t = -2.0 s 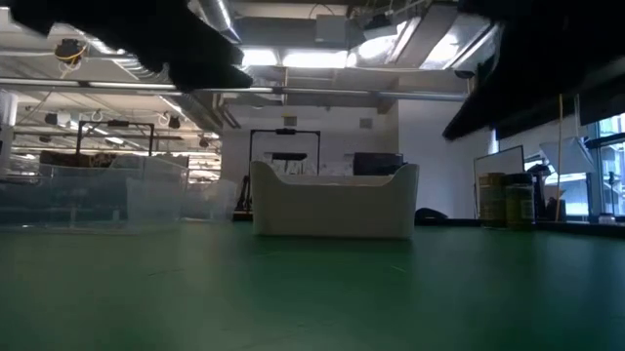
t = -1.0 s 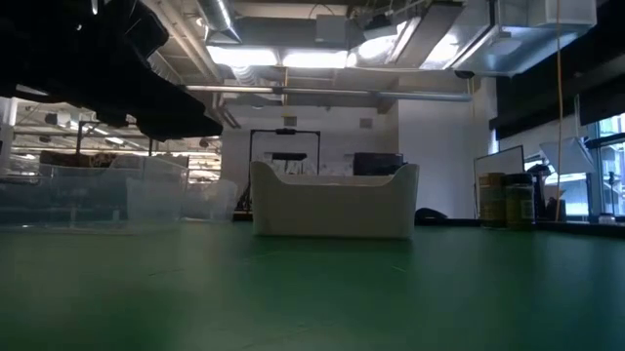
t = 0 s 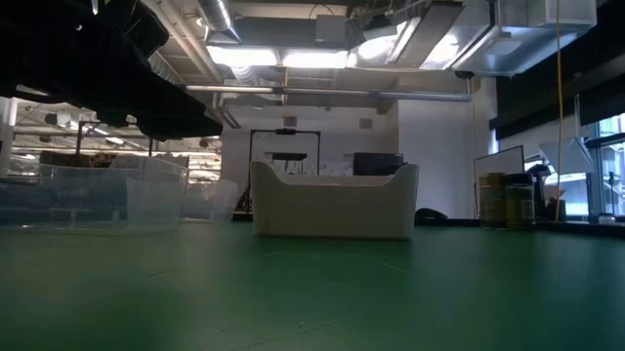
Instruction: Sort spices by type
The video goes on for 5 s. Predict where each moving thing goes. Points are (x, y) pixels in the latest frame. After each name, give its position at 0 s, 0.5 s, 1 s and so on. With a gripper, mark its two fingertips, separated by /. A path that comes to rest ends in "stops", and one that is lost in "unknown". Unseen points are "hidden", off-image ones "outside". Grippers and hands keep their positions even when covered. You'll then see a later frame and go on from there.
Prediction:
small clear jar of brown spice: hidden hidden hidden hidden hidden (438, 104) (369, 93) hidden hidden hidden hidden
robot's right gripper: outside outside outside outside outside (479, 104)/(492, 120) (357, 78)/(367, 89) (363, 136)/(372, 144) (375, 190)/(385, 192) (364, 204)/(376, 205) (375, 144)/(388, 148)

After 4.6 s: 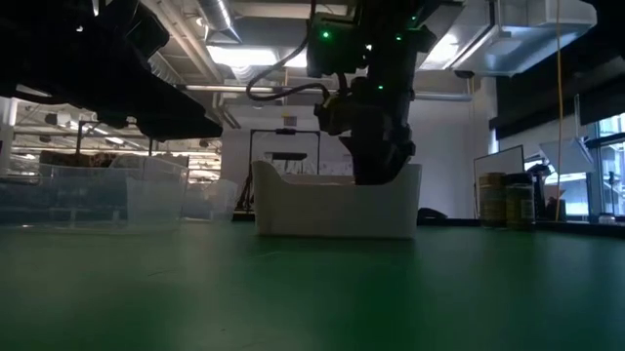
black-capped spice bottle: (519, 201) (519, 201) (519, 201) (519, 201) (519, 201) (519, 201) (513, 201) (504, 201) (481, 200) (463, 198) (463, 188)
robot's left gripper: (220, 132)/(203, 116) (219, 133)/(203, 116) (227, 135)/(217, 117) (238, 145)/(241, 132) (229, 167)/(230, 162) (228, 168)/(228, 165) (228, 169)/(228, 166) (228, 169)/(228, 166) (228, 169)/(228, 166) (232, 158)/(230, 154) (231, 159)/(230, 152)
robot's right gripper: (362, 204)/(376, 205) (387, 125)/(399, 128) (490, 129)/(503, 120) (495, 147)/(516, 137) (503, 174)/(524, 162) (511, 188)/(533, 177) (503, 201)/(525, 191) (496, 203)/(510, 199) (476, 201)/(486, 197) (457, 199)/(465, 198) (476, 194)/(474, 196)

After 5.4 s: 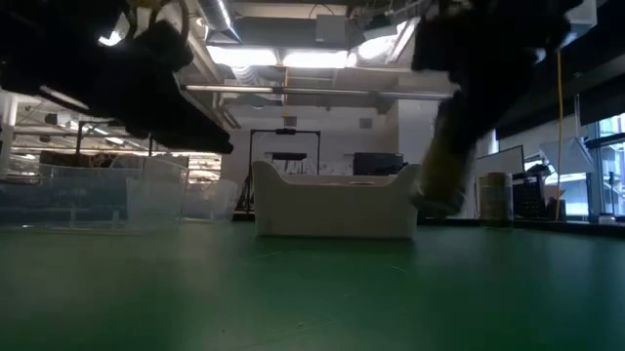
black-capped spice bottle: (450, 160) (349, 137) (328, 166) (312, 184) (306, 185) (305, 184) (303, 183) (290, 115) (241, 74) (215, 108) (216, 161)
robot's left gripper: (232, 149)/(228, 139) (242, 127)/(234, 117) (236, 124)/(224, 112) (236, 123)/(224, 111) (254, 107)/(246, 86) (314, 124)/(311, 112) (317, 151)/(315, 143) (309, 95)/(306, 82) (241, 42)/(248, 40) (214, 91)/(225, 94) (218, 139)/(230, 140)
robot's right gripper: (449, 151)/(441, 164) (351, 140)/(347, 149) (330, 183)/(330, 185) (326, 166)/(325, 171) (413, 128)/(396, 127) (446, 130)/(441, 139) (427, 135)/(432, 142) (420, 130)/(428, 136) (413, 124)/(425, 130) (413, 124)/(423, 124) (404, 142)/(417, 136)

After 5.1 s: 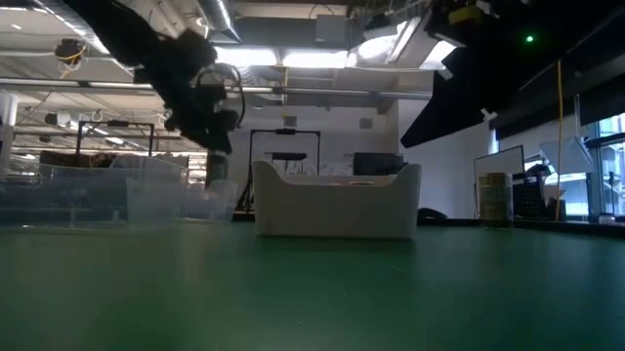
black-capped spice bottle: (217, 172) (216, 189) (216, 195) stops
robot's left gripper: (217, 150)/(229, 152) (215, 175)/(227, 176) (214, 180)/(227, 181) (210, 159)/(226, 160) (234, 102)/(244, 94) (251, 93)/(251, 75) (253, 89)/(252, 70) stops
robot's right gripper: (403, 144)/(417, 138) (402, 146)/(416, 140) (404, 148)/(416, 143) (405, 149)/(417, 145) (416, 155)/(419, 156) (541, 76)/(526, 104) outside outside outside outside outside

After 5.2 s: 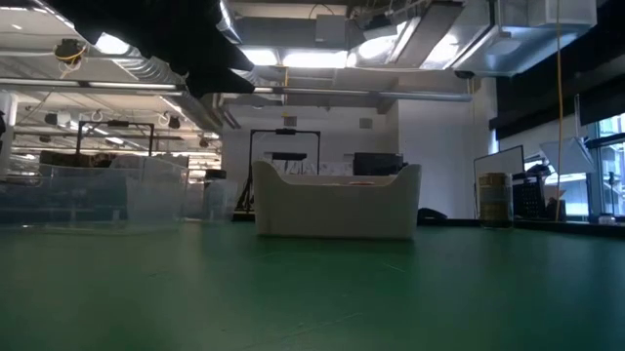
black-capped spice bottle: hidden (499, 51) (404, 115) (386, 168) (377, 180) (374, 185) (374, 186) (365, 171) (321, 95) (265, 85) (213, 122)
robot's left gripper: (253, 89)/(252, 70) (252, 85)/(250, 64) (250, 78)/(244, 53) (249, 76)/(242, 50) (263, 75)/(257, 47) (349, 93)/(347, 70) (383, 144)/(388, 132) (382, 146)/(385, 139) (352, 55)/(353, 39) (254, 42)/(260, 39) (212, 103)/(223, 103)
robot's right gripper: outside (504, 5)/(492, 35) (408, 93)/(398, 106) (399, 161)/(390, 164) (433, 142)/(414, 150) (524, 168)/(502, 158) (544, 223)/(532, 204) (527, 217)/(519, 199) (523, 215)/(516, 197) (502, 205)/(500, 188) (493, 199)/(493, 183)

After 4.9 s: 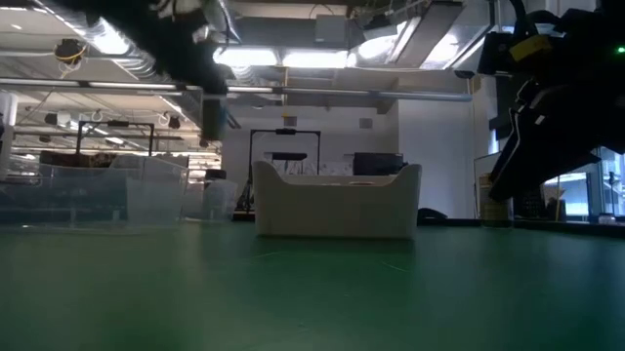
black-capped spice bottle: (214, 112) (208, 161) (213, 194) stops
robot's left gripper: (216, 90)/(226, 90) (210, 141)/(222, 141) (216, 173)/(228, 174) (214, 173)/(228, 175) (214, 127)/(227, 127) (245, 75)/(245, 59) (242, 101)/(235, 80) (246, 113)/(240, 94) stops
robot's right gripper: (493, 199)/(494, 183) (492, 198)/(493, 182) (491, 198)/(492, 182) (491, 198)/(492, 182) (505, 207)/(503, 191) (495, 180)/(493, 170) (486, 96)/(497, 95) (470, 120)/(491, 113) (479, 163)/(501, 153) (478, 177)/(506, 168) (476, 196)/(502, 186)

